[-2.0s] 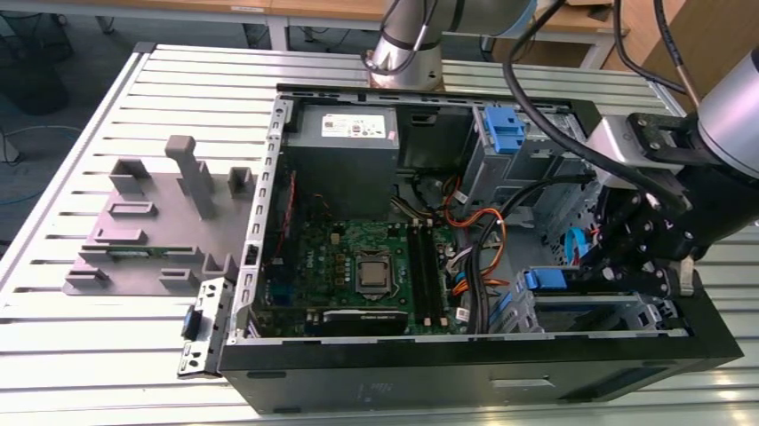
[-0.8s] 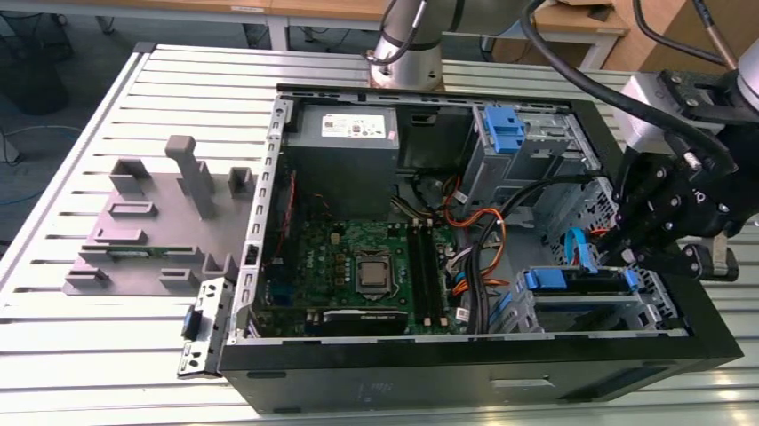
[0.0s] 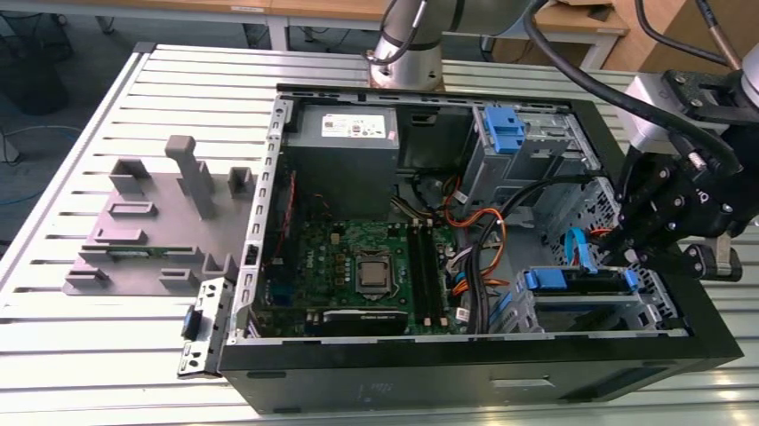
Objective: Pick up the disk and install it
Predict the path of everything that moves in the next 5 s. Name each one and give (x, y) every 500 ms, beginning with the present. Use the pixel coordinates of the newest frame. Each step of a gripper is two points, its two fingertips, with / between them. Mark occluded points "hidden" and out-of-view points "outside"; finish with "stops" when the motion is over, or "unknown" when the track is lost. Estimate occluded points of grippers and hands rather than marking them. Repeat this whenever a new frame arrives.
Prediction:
power cable connector with red-orange wires: (602, 245) (603, 243) (605, 241) (606, 240) (607, 239) (609, 238) (610, 236) (613, 234) (615, 231) (619, 230) (626, 230)
gripper: (602, 250)/(606, 263) (603, 249)/(607, 262) (604, 248)/(608, 261) (604, 248)/(608, 261) (605, 246)/(609, 260) (609, 242)/(614, 255) (606, 234)/(610, 247) (604, 229)/(608, 242) (606, 225)/(610, 238) (613, 222)/(617, 234) (623, 220)/(627, 232)

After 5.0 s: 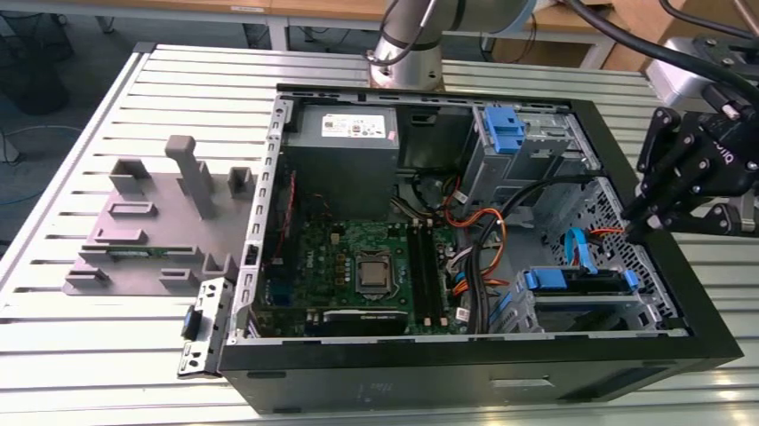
gripper: (623, 220)/(627, 232) (629, 219)/(633, 231) (630, 219)/(635, 231) (630, 222)/(634, 233) (629, 221)/(635, 234) (627, 216)/(637, 239) (627, 220)/(636, 243) (627, 227)/(638, 250) (628, 234)/(639, 256) stops

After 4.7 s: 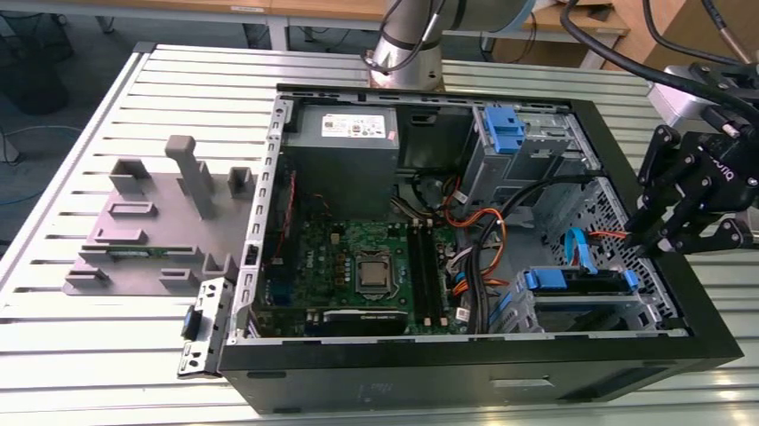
gripper: (628, 234)/(639, 257) (628, 234)/(639, 257) (628, 234)/(640, 257) (627, 233)/(640, 256) (629, 230)/(642, 252) (624, 227)/(637, 250) (621, 228)/(634, 250) (620, 229)/(633, 252) (620, 230)/(633, 252) (621, 233)/(631, 249) (623, 237)/(628, 245)

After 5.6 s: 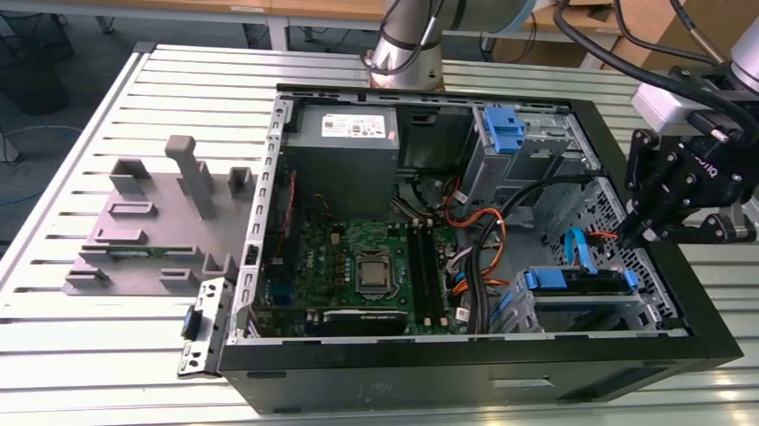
power cable connector with red-orange wires: (621, 239) (617, 243) (614, 247) (614, 253) (611, 258) (609, 262) stops
gripper: (620, 237)/(625, 245) (611, 237)/(616, 245) (613, 243)/(618, 252) (613, 254)/(618, 263) (609, 262)/(614, 271) stops

